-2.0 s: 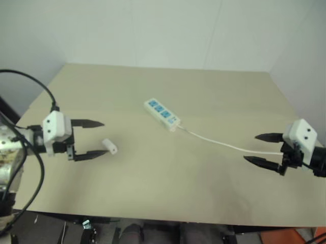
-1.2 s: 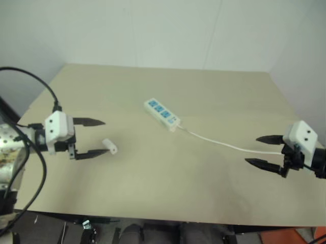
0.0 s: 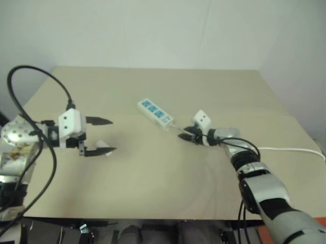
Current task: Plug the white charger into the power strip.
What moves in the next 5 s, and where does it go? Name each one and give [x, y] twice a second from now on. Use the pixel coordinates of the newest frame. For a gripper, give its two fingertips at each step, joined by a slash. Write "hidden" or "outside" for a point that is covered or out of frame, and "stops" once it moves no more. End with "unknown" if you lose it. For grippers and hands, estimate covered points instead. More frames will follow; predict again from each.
white power strip with blue sockets: [155, 114] [159, 118] [178, 138] [179, 138] [179, 138] [179, 138] [178, 138] [177, 144] [171, 164] [167, 164] [166, 163]
left gripper: [113, 123]/[117, 148] [115, 120]/[119, 146] [118, 123]/[121, 147] [119, 124]/[121, 148] [117, 123]/[120, 148] [118, 122]/[121, 148] [118, 122]/[122, 148] [122, 121]/[122, 146] [129, 126]/[115, 146] [124, 143]/[102, 157] [118, 144]/[93, 159]
right gripper: [183, 129]/[177, 136] [185, 137]/[183, 139] [209, 158]/[205, 163] [203, 139]/[188, 149] [200, 139]/[185, 148] [197, 143]/[183, 152] [197, 144]/[181, 153] [196, 148]/[184, 159] [195, 161]/[188, 179] [191, 160]/[184, 179] [190, 160]/[182, 179]

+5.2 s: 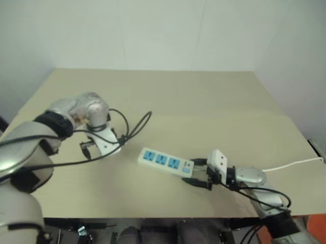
white power strip with blue sockets: [166, 163] [166, 163] [166, 163] [166, 163] [165, 164] [158, 165] [152, 166] [149, 165] [147, 165] stops
white charger: hidden hidden hidden hidden hidden hidden [145, 135] [153, 154] [156, 159] stops
left gripper: [115, 144]/[90, 160] [116, 145]/[93, 161] [114, 147]/[97, 160] [113, 151]/[106, 158] [121, 147]/[114, 153] [138, 126]/[135, 133] [152, 124]/[151, 131] [159, 144]/[158, 152] [162, 149]/[161, 157] stops
right gripper: [190, 160]/[181, 179] [189, 160]/[181, 178] [189, 161]/[180, 179] [189, 161]/[180, 179] [188, 162]/[180, 179] [180, 160]/[175, 178] [175, 158]/[171, 177] [172, 158]/[167, 177] [170, 158]/[165, 177] stops

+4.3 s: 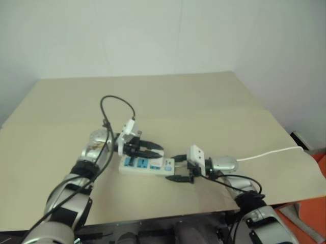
white power strip with blue sockets: [147, 165] [146, 165] [146, 166] [145, 166] [144, 166] [144, 167] [144, 167] [143, 167] [146, 167] [156, 166] [164, 165]
white charger: [157, 158] [155, 160] [154, 161] [153, 162] [152, 163] [151, 164] [151, 164] [150, 164] [154, 164] [165, 164] [173, 164]
left gripper: [164, 149]/[162, 156] [162, 151]/[161, 158] [161, 153]/[160, 160] [160, 154]/[159, 161] [159, 155]/[157, 163] [158, 158]/[157, 166] [158, 158]/[157, 166] [157, 158]/[154, 177] [141, 143]/[140, 165] [113, 138]/[116, 161] [97, 144]/[102, 168]
right gripper: [170, 158]/[165, 177] [170, 158]/[164, 177] [169, 158]/[164, 177] [168, 158]/[163, 177] [168, 159]/[162, 178] [168, 159]/[162, 178] [168, 159]/[162, 178] [167, 159]/[162, 178] [170, 158]/[166, 179] [196, 158]/[192, 179] [225, 156]/[219, 176]

